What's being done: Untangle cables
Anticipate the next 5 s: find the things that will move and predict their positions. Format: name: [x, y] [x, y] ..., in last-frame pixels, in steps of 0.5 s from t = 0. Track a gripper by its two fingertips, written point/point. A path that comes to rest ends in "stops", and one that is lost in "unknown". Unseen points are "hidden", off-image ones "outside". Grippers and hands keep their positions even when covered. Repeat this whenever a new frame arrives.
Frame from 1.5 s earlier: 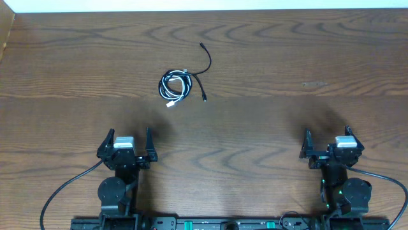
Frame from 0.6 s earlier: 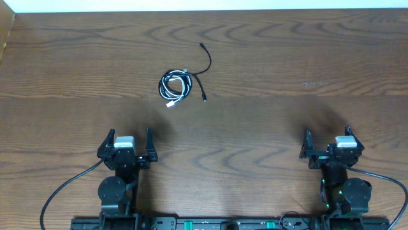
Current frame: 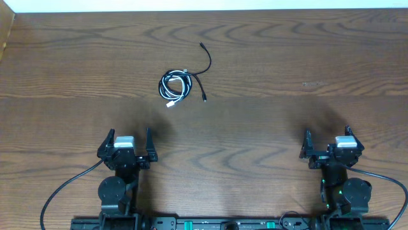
robot's left gripper: [114, 131]/[147, 130] [114, 131]/[147, 130] [114, 131]/[147, 130] [114, 131]/[147, 130] [114, 131]/[147, 130] [119, 137]/[150, 136] [121, 136]/[152, 134] [122, 134]/[153, 133] [125, 133]/[155, 131] [124, 129]/[155, 128] [123, 124]/[154, 124]

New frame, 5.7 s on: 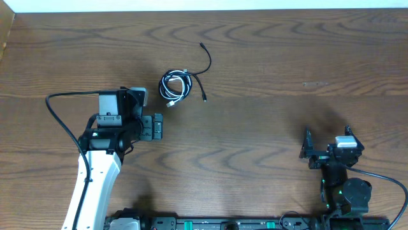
robot's left gripper: [130, 120]/[160, 122] [130, 120]/[160, 122] [130, 120]/[160, 122] [132, 117]/[161, 119] [138, 100]/[166, 102] [141, 94]/[168, 94] [148, 84]/[175, 85] [148, 78]/[174, 79] [147, 82]/[173, 82] [147, 86]/[173, 86] [148, 89]/[172, 89]

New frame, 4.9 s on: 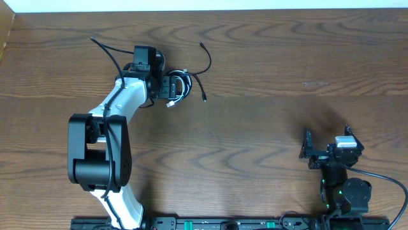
black cable: [182, 82] [182, 82] [181, 84] [180, 87] [185, 87] [197, 83] [226, 98] [236, 91] [225, 79] [222, 77] [228, 80]
white cable: [176, 86] [176, 86] [175, 89] [174, 92] [178, 89] [189, 83] [218, 96] [229, 92] [217, 82] [215, 81] [221, 85]
robot's left gripper: [148, 88]/[172, 88] [148, 87]/[172, 87] [149, 92]/[172, 92] [158, 92]/[163, 92] [159, 78]/[160, 78] [171, 74]/[172, 74] [204, 86]/[206, 87] [210, 86]/[212, 86] [201, 84]/[203, 83] [200, 88]/[201, 87] [203, 91]/[205, 90]
robot's right gripper: [306, 128]/[343, 127] [306, 128]/[343, 127] [306, 128]/[343, 127] [306, 128]/[343, 127] [306, 128]/[343, 127] [306, 128]/[343, 127] [306, 128]/[343, 127] [306, 128]/[341, 128] [297, 130]/[328, 126] [293, 114]/[324, 106] [269, 108]/[284, 88]

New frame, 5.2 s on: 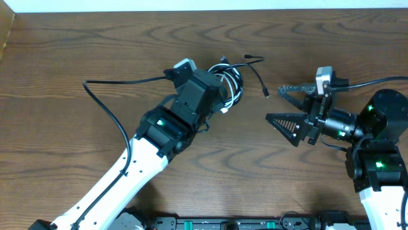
black cable: [230, 81] [244, 81] [250, 84] [256, 86] [260, 89] [260, 89] [257, 90] [251, 92] [244, 86] [244, 83] [251, 85]
white cable: [224, 86] [239, 86] [245, 88] [250, 90] [255, 91] [255, 90] [253, 92] [247, 94] [239, 89] [240, 87] [246, 88]
robot's left gripper: [208, 90]/[210, 90] [221, 89]/[223, 88] [226, 91]/[228, 90] [233, 92]/[234, 92] [238, 93]/[240, 92] [236, 92]/[238, 91] [233, 93]/[235, 92] [229, 99]/[231, 98] [221, 99]/[222, 97] [219, 97]/[221, 95] [227, 93]/[229, 92]
robot's right gripper: [267, 116]/[277, 93] [266, 104]/[274, 95] [264, 102]/[272, 94] [265, 100]/[271, 95] [267, 99]/[270, 95] [268, 97]/[268, 97] [268, 98]/[268, 98] [266, 99]/[266, 99] [267, 99]/[267, 99] [264, 102]/[271, 96] [266, 99]/[268, 98]

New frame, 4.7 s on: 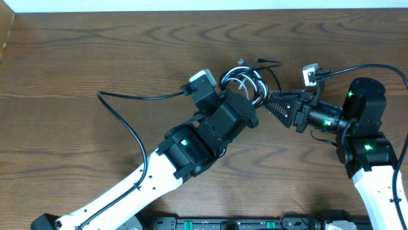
black cable: [247, 84] [251, 86] [252, 85] [250, 81] [239, 69] [234, 72] [245, 81] [252, 84] [255, 84] [255, 84] [250, 86]
white cable: [243, 87] [247, 88] [248, 87] [245, 84] [234, 73] [230, 76] [242, 83] [248, 86] [251, 86] [250, 87] [244, 87]
robot's left gripper: [225, 93]/[226, 92] [228, 92]/[230, 92] [230, 91]/[231, 90] [228, 89]/[229, 88] [216, 83]/[218, 82] [209, 86]/[210, 84] [226, 91]/[227, 89] [231, 92]/[232, 91] [233, 92]/[235, 91] [232, 91]/[233, 90] [229, 89]/[230, 87]
robot's right gripper: [264, 101]/[270, 96] [266, 100]/[268, 98] [268, 98]/[268, 98] [267, 98]/[267, 98] [265, 101]/[265, 101] [261, 106]/[269, 96] [262, 106]/[268, 96] [264, 102]/[267, 99] [266, 100]/[266, 100] [264, 103]/[264, 103] [261, 113]/[261, 113]

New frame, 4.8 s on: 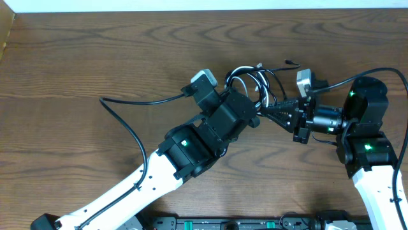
black cable: [254, 87] [244, 84] [229, 67] [238, 77] [250, 84] [254, 81] [256, 78] [254, 75] [237, 64] [227, 67] [228, 78]
white cable: [247, 88] [239, 85] [224, 70] [233, 78] [245, 85] [248, 83] [249, 81] [246, 78] [231, 67] [221, 69] [222, 79]
robot's left gripper: [231, 90]/[232, 89] [222, 84]/[224, 83] [203, 75]/[204, 74] [213, 79]/[215, 79] [225, 81]/[227, 81] [230, 82]/[232, 81] [232, 75]/[234, 74] [234, 69]/[236, 68] [212, 61]/[213, 60] [202, 66]/[203, 65] [204, 74]/[205, 73]
robot's right gripper: [262, 110]/[262, 110] [259, 116]/[259, 116] [258, 127]/[259, 106] [257, 113]/[265, 96] [260, 104]/[262, 101] [261, 104]/[261, 104] [258, 114]/[258, 114] [251, 120]/[251, 120] [253, 114]/[253, 114] [250, 113]/[261, 98] [252, 106]/[263, 88]

